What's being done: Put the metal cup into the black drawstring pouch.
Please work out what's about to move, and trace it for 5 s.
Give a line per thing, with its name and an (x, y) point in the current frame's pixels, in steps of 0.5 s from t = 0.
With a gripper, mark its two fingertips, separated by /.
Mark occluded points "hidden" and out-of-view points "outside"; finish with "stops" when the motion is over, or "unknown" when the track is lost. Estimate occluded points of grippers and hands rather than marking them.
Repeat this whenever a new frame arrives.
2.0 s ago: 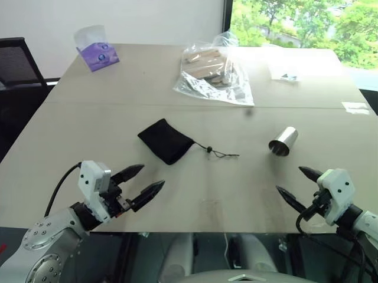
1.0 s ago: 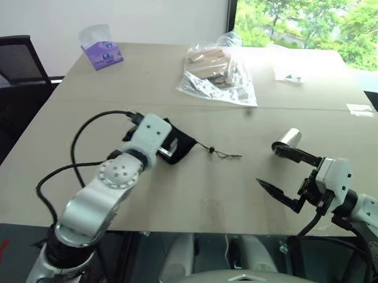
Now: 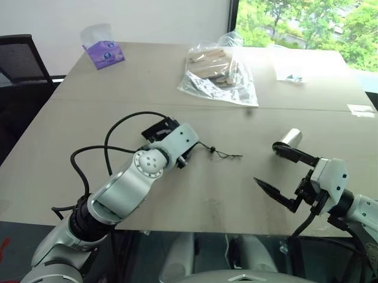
black drawstring pouch: (169, 141) (169, 139) (169, 137) (175, 135) (174, 136) (177, 134) (180, 132) (182, 131) (181, 133) (172, 129) (170, 123)
metal cup: (287, 143) (287, 143) (287, 143) (287, 143) (285, 141) (278, 139) (241, 143) (204, 147) (193, 146) (185, 141) hidden
left gripper: (174, 144)/(182, 151) (174, 143)/(178, 147) (173, 139)/(175, 143) (175, 134)/(176, 137) (172, 134)/(173, 138) (176, 131)/(177, 134) (180, 129)/(181, 132) (183, 127)/(184, 131) (187, 136)/(188, 140) (189, 140)/(190, 144) (191, 130)/(193, 133)
right gripper: (253, 177)/(273, 146) (255, 171)/(277, 143) (259, 163)/(282, 139) (268, 155)/(291, 135) (276, 147)/(296, 137) (275, 145)/(285, 141) (244, 146)/(250, 141) (213, 147)/(215, 140) (202, 146)/(204, 138) (187, 144)/(189, 138) (179, 133)/(181, 127)

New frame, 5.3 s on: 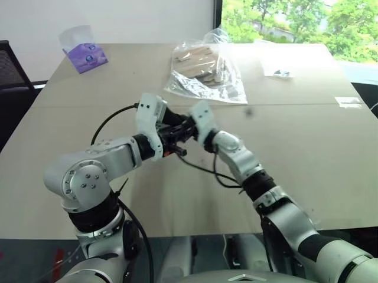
black drawstring pouch: (169, 120) (170, 119) (176, 122) (194, 136) (187, 127) (170, 137) (170, 138) (171, 139) (172, 138) (183, 140) (196, 147)
left gripper: (193, 123)/(194, 127) (191, 122)/(193, 126) (191, 120)/(193, 124) (191, 115)/(193, 118) (178, 115)/(180, 119) (169, 119)/(171, 121) (170, 119)/(172, 122) (169, 121)/(171, 124) (167, 124)/(169, 127) (185, 116)/(191, 122) (217, 104)/(228, 112)
right gripper: (174, 126)/(175, 120) (172, 123)/(174, 116) (174, 125)/(178, 116) (189, 126)/(199, 107) (200, 124)/(219, 101) (196, 146)/(210, 123) (189, 145)/(197, 132) (187, 141)/(190, 137) (208, 129)/(210, 125) (224, 112)/(225, 108) (227, 99)/(228, 95)

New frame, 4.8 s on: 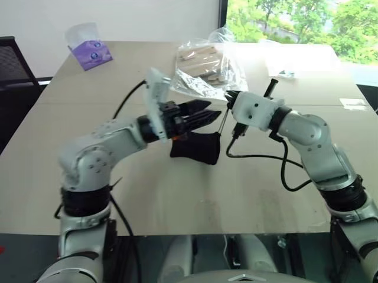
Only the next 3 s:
black drawstring pouch: (196, 147) (194, 146) (192, 144) (190, 143) (181, 138) (170, 133) (171, 133)
left gripper: (211, 102)/(222, 111) (216, 111)/(225, 118) (214, 122)/(219, 127) (211, 133)/(214, 136) (205, 131)/(209, 136) (160, 126)/(182, 137) (132, 151)/(154, 163)
right gripper: (226, 98)/(226, 94) (238, 100)/(239, 96) (256, 102)/(257, 99) (274, 104)/(276, 101) (269, 118)/(275, 110) (273, 154)/(295, 137) (291, 178)/(312, 159)

